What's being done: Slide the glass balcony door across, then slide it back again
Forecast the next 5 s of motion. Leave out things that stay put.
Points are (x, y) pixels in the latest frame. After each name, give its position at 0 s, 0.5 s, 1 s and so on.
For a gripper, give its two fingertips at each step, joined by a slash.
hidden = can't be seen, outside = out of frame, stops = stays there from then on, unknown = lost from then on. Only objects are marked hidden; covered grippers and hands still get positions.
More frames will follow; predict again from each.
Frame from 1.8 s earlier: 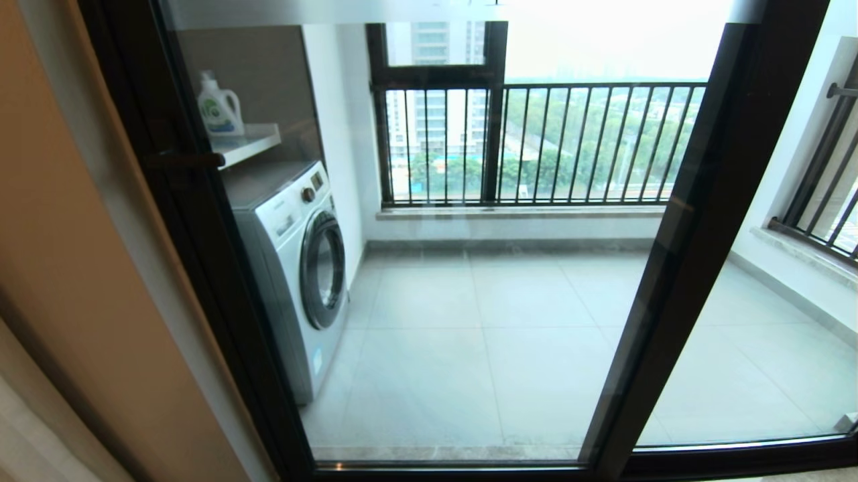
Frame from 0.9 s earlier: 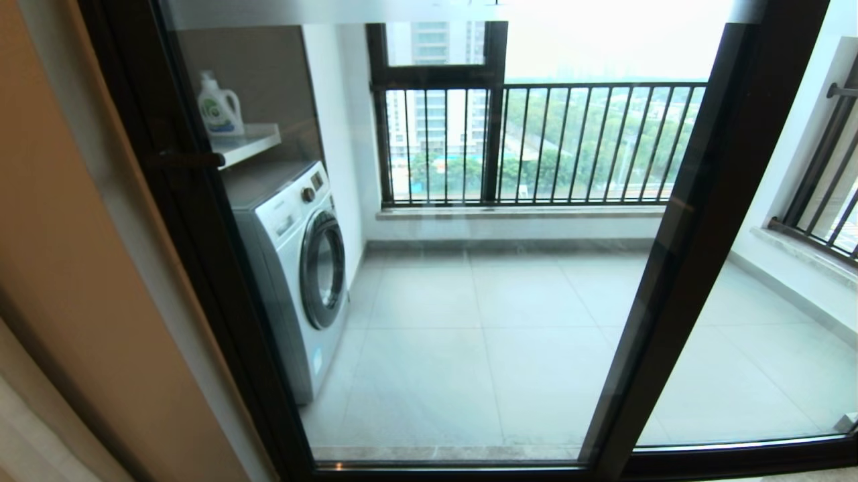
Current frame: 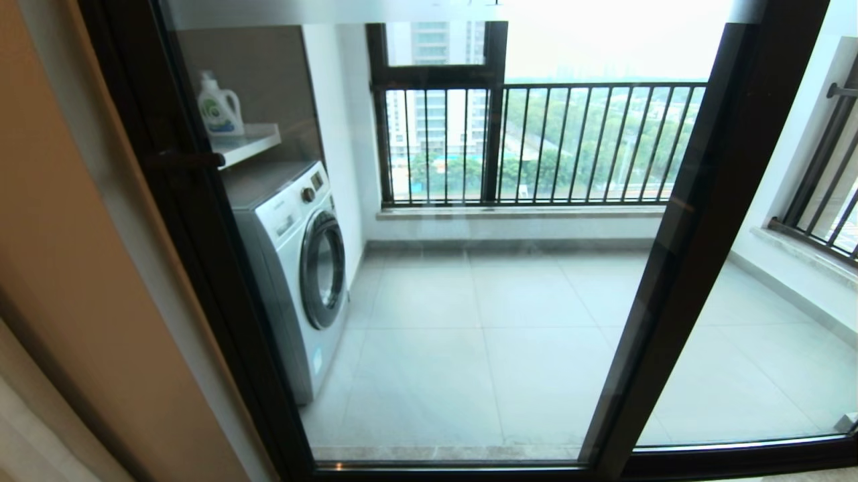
robot's left gripper: outside outside outside (13, 293)/(16, 293) (150, 92)/(152, 92) (178, 103)/(180, 103) (174, 115)/(176, 114) (196, 135)/(198, 135) (202, 154)/(204, 153) (211, 180)/(213, 180) (215, 186)/(217, 186)

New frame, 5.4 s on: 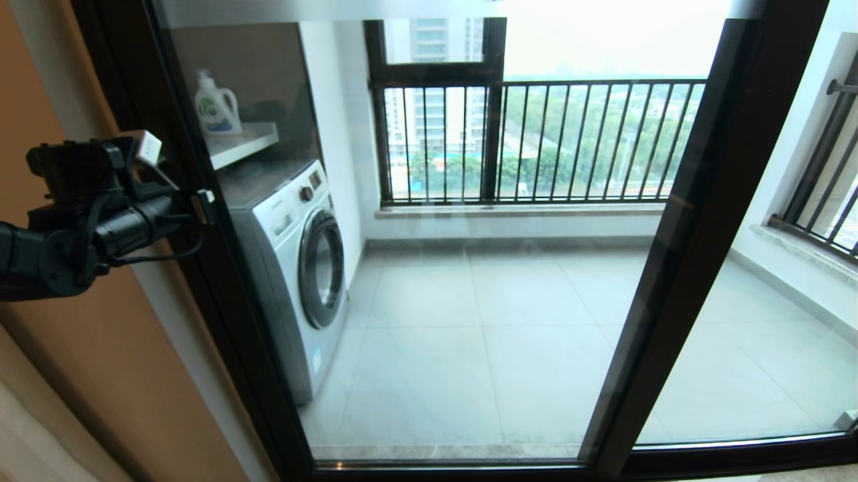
robot's left gripper: (205, 191)/(207, 191) (182, 199)/(184, 199) (178, 200)/(180, 199) (168, 188)/(171, 188) (136, 169)/(138, 169) (165, 174)/(168, 174) (195, 181)/(197, 181) (197, 197)/(199, 196) (168, 208)/(170, 208) (168, 204)/(170, 204) (179, 165)/(181, 165)

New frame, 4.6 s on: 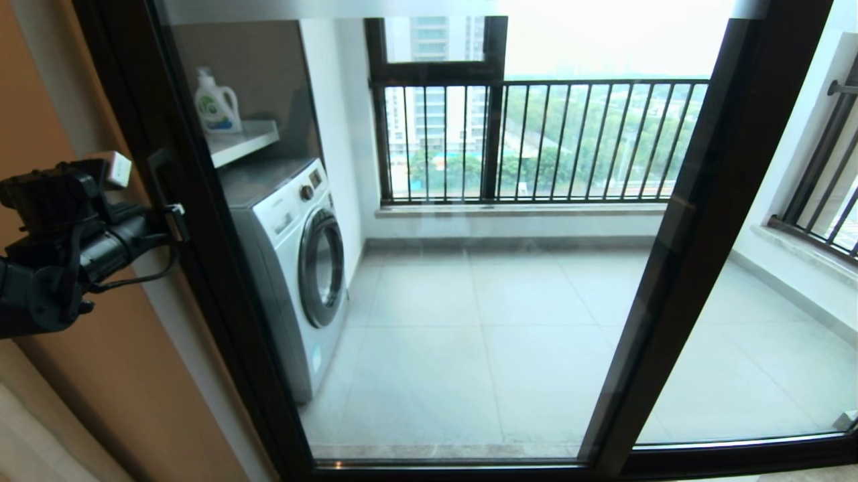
robot's left gripper: (173, 199)/(175, 198) (173, 156)/(175, 156) (111, 119)/(114, 119) (104, 132)/(106, 132) (123, 154)/(125, 153) (142, 164)/(145, 164) (175, 164)/(177, 164) (196, 161)/(198, 161) (204, 167)/(206, 167) (200, 161)/(202, 161) (200, 155)/(202, 155)

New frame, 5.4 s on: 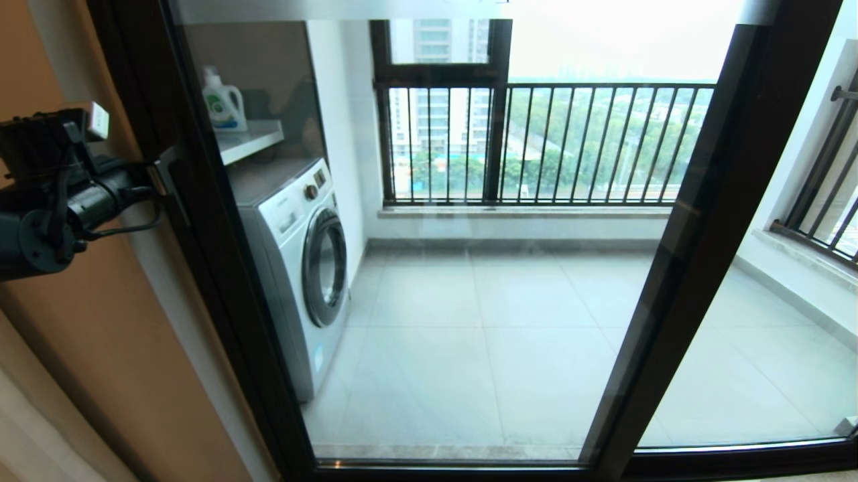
black-framed sliding glass door: (464, 221) (464, 221) (464, 221) (471, 221) (478, 221) (506, 222) (565, 226) (622, 231) (666, 235) (700, 239) (723, 244)
robot's left gripper: (199, 152)/(201, 152) (196, 149)/(198, 149) (194, 149)/(196, 149) (193, 150)/(195, 150) (194, 153)/(196, 153) (235, 155)/(237, 155) (313, 151)/(315, 151) (348, 152)/(350, 152) (385, 160)/(387, 161) (376, 166)/(378, 166) (305, 167)/(307, 167)

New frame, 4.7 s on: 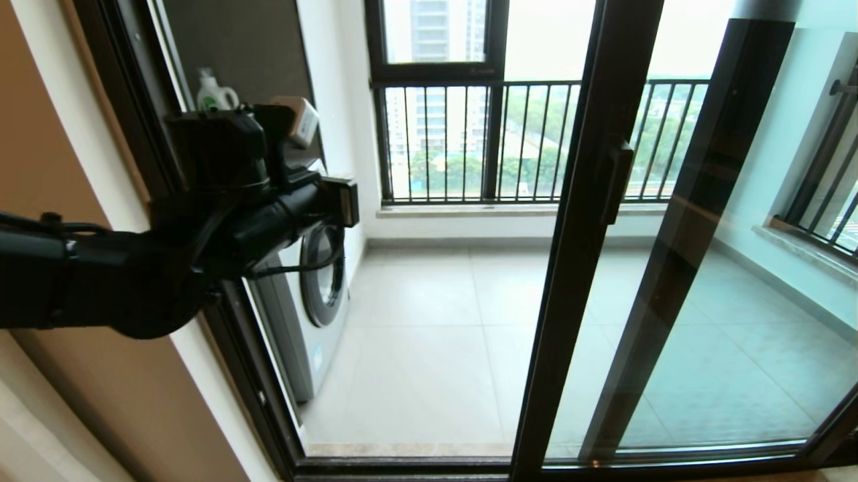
black-framed sliding glass door: (713, 241) (732, 246) (740, 249) stops
robot's left gripper: (357, 167)/(359, 168) (224, 168)/(226, 169) outside outside outside outside outside stops
robot's right gripper: outside outside outside outside outside outside outside outside outside (701, 148)/(703, 148) (613, 140)/(615, 140)

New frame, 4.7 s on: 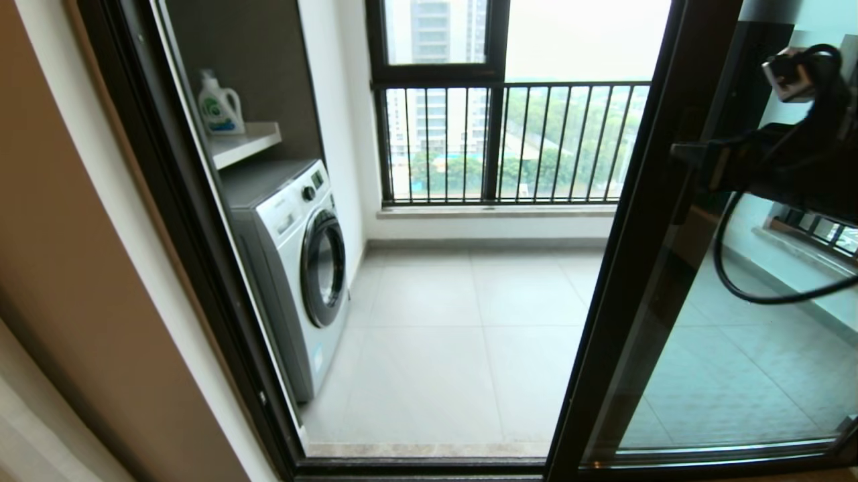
black-framed sliding glass door: (743, 249) (743, 249) (744, 249) (748, 251) (754, 253) (758, 256) (762, 258) (766, 260) (769, 262) stops
robot's right gripper: (656, 135)/(658, 135) (603, 140)/(605, 140) (600, 144)/(602, 144) (625, 144)/(627, 144) (643, 142)/(645, 142) (646, 143)/(648, 143) (655, 139)/(656, 139) (680, 141)/(682, 141) (702, 143)/(704, 143) (704, 145)/(706, 144) (713, 118)/(715, 118)

